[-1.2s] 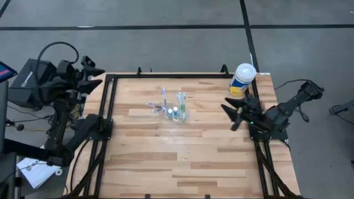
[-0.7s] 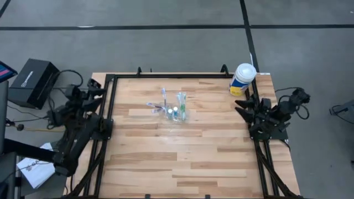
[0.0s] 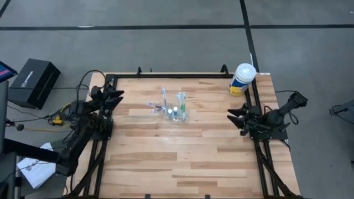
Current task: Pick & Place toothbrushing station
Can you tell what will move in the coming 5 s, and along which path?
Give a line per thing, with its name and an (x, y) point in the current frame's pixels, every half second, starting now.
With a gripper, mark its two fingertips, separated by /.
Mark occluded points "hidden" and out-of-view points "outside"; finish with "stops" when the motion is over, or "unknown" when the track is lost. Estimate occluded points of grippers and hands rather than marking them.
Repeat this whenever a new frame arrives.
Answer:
robot's left gripper: (124, 91)/(123, 97) (131, 90)/(131, 94) (133, 88)/(133, 91) (133, 89)/(133, 92) (130, 106)/(127, 112) (131, 124)/(125, 129) (138, 124)/(133, 129) (140, 111)/(137, 116) stops
robot's right gripper: (227, 116)/(228, 110) (226, 110)/(229, 106) (224, 112)/(228, 108) (224, 112)/(227, 108) (230, 97)/(235, 94) (242, 84)/(247, 84) (237, 88)/(242, 88) (226, 105)/(229, 102) (227, 102)/(231, 99) stops

